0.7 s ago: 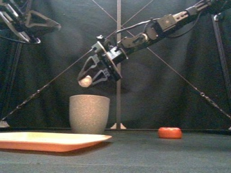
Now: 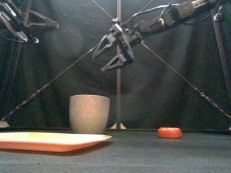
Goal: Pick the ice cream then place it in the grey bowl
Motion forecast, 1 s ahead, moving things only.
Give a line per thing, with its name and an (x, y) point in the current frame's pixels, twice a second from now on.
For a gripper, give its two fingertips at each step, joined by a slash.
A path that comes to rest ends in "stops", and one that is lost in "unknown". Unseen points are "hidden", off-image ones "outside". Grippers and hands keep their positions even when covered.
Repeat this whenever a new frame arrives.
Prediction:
right gripper: (93, 59)/(102, 70) (140, 30)/(143, 41) (181, 22)/(182, 24)

